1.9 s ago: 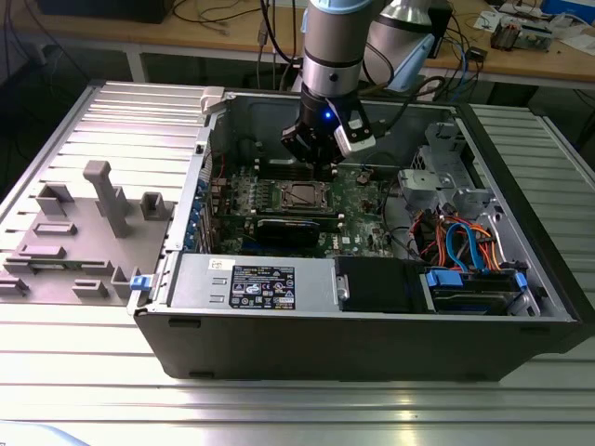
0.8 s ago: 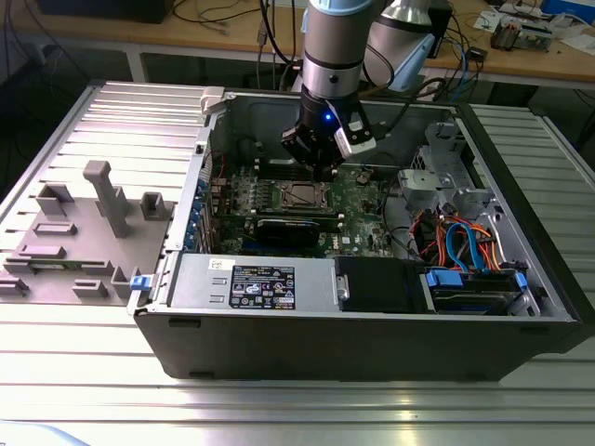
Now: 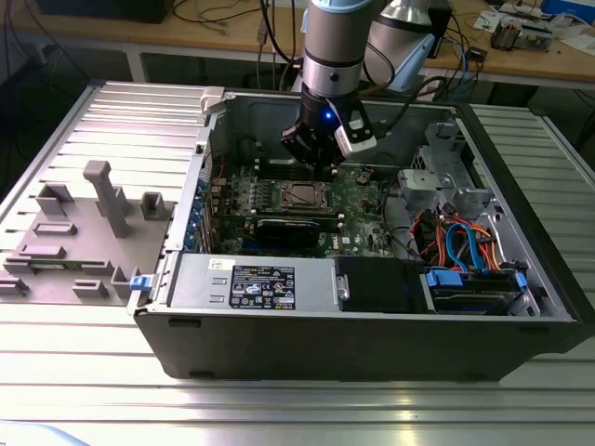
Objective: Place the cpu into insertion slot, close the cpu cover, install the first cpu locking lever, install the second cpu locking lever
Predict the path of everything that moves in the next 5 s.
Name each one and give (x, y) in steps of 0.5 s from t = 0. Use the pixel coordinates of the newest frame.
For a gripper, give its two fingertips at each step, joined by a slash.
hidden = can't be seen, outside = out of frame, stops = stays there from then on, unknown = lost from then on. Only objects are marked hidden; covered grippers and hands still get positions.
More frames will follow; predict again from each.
gripper: (317, 179)/(317, 179) (317, 180)/(317, 180) (317, 182)/(317, 182) (318, 186)/(317, 186) (317, 188)/(317, 188) (317, 188)/(317, 188) (317, 188)/(317, 188) (318, 188)/(317, 188) (318, 192)/(317, 192) (317, 193)/(317, 193) (315, 196)/(315, 196)

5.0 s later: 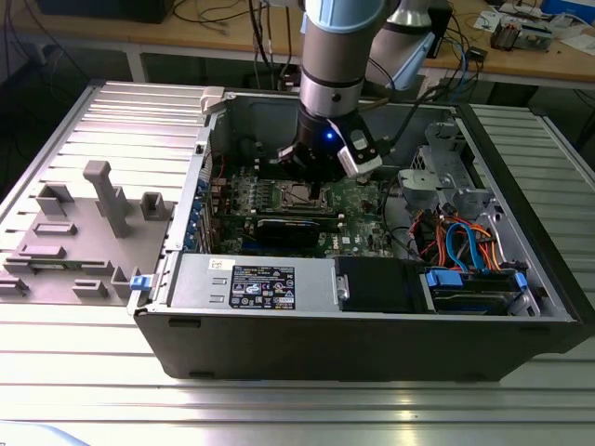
gripper: (315, 196)/(315, 196) (308, 198)/(307, 198) (298, 200)/(297, 200) (290, 201)/(289, 201) (287, 205)/(287, 205) (286, 208)/(285, 208) stops

